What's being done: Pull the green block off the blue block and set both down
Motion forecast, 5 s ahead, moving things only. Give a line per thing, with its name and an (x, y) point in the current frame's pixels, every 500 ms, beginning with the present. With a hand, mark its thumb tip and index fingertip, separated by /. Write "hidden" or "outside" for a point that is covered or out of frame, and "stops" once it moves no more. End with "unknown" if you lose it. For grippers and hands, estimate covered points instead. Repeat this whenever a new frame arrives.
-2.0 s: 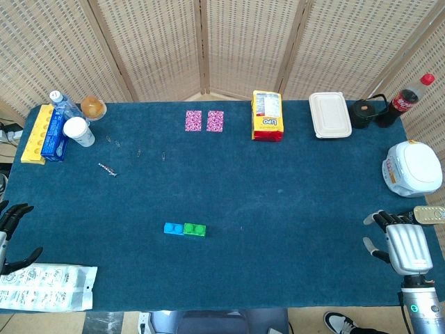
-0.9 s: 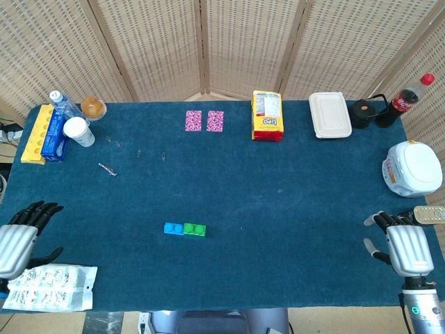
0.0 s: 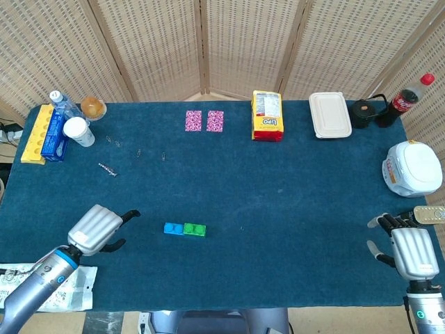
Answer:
long blue block: (184, 230) (184, 230) (184, 230) (184, 230) (184, 230) (185, 232) (192, 225) (201, 219) (200, 210) (204, 199) (216, 191)
small green block: (195, 230) (195, 230) (195, 230) (195, 230) (195, 230) (195, 233) (204, 227) (214, 225) (209, 216) (212, 206) (225, 200)
left robot hand: (124, 240)/(140, 214) (142, 239)/(155, 214) (156, 236)/(168, 213) (166, 238)/(176, 216) (168, 237)/(177, 219) (170, 237)/(178, 220) (174, 229)/(182, 210) (184, 222)/(194, 203) (190, 214)/(199, 196) (197, 205)/(204, 188) (211, 197)/(216, 181)
right robot hand: (369, 241)/(369, 225) (372, 243)/(372, 227) (377, 244)/(378, 228) (384, 246)/(386, 230) (388, 246)/(390, 230) (390, 248)/(391, 232) (380, 243)/(380, 227) (355, 242)/(354, 226) (343, 241)/(341, 224) (332, 243)/(331, 224) (318, 246)/(316, 218)

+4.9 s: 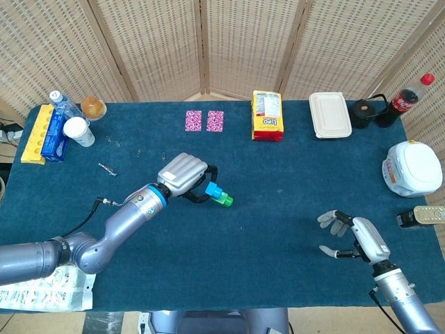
long blue block: (213, 191) (235, 195) (254, 201) (266, 205) (273, 205) (277, 207) (277, 205) (271, 204) (260, 200) (231, 201) (215, 208)
small green block: (222, 199) (241, 205) (260, 211) (273, 215) (280, 215) (284, 216) (286, 213) (289, 214) (301, 217) (306, 223) (306, 225)
left robot hand: (208, 197)/(213, 181) (230, 200)/(234, 184) (252, 207)/(255, 190) (266, 212)/(268, 195) (273, 212)/(275, 195) (279, 213)/(280, 196) (276, 212)/(277, 196) (270, 210)/(271, 194) (257, 206)/(259, 189) (228, 206)/(230, 190) (212, 213)/(213, 198)
right robot hand: (320, 247)/(318, 220) (302, 242)/(300, 209) (293, 236)/(293, 207) (283, 231)/(283, 205) (280, 227)/(285, 201) (275, 221)/(284, 198) (276, 218)/(286, 200) (282, 218)/(291, 203) (293, 221)/(301, 207) (304, 230)/(307, 213) (309, 230)/(308, 207)

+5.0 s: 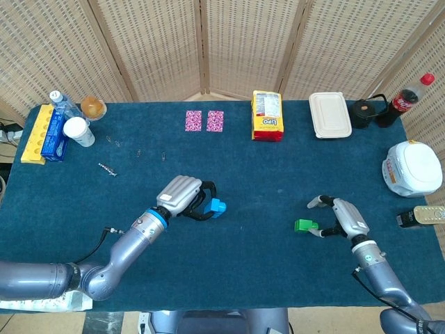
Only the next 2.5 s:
long blue block: (215, 208) (208, 215) (219, 208) (218, 199) stops
left robot hand: (212, 213)/(213, 198) (207, 221)/(210, 206) (201, 213)/(208, 186) (175, 211)/(181, 182) (124, 228)/(124, 196) (79, 241)/(74, 208)
right robot hand: (309, 230)/(308, 207) (316, 228)/(316, 204) (321, 225)/(320, 201) (326, 224)/(325, 199) (335, 222)/(336, 198) (348, 230)/(350, 205)

